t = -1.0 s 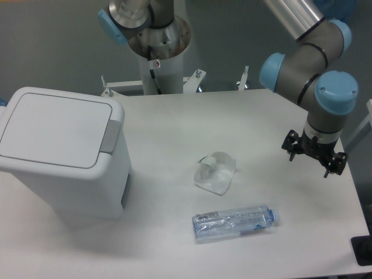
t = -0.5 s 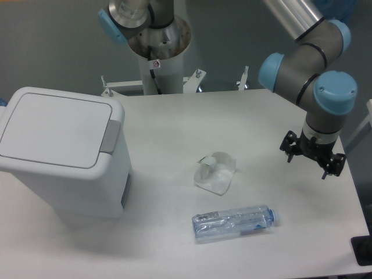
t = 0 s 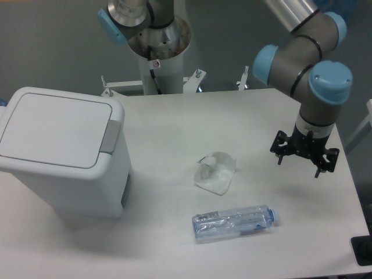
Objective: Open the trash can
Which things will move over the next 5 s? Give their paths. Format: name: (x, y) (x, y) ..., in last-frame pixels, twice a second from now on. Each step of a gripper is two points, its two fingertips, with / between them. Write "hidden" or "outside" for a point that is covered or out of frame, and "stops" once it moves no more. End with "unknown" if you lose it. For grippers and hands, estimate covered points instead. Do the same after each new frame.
white trash can lid: (55, 130) (55, 130) (55, 130) (55, 130) (55, 130) (52, 126) (49, 121) (45, 117) (12, 105) stops
gripper: (315, 174)/(282, 162) (301, 180)/(261, 170) (239, 173)/(195, 160) (167, 137)/(126, 118) (152, 150)/(114, 130) (157, 159)/(118, 139) (157, 161)/(118, 141) (154, 162)/(117, 142) (154, 162)/(117, 142) (185, 171)/(144, 152) (290, 179)/(250, 170)

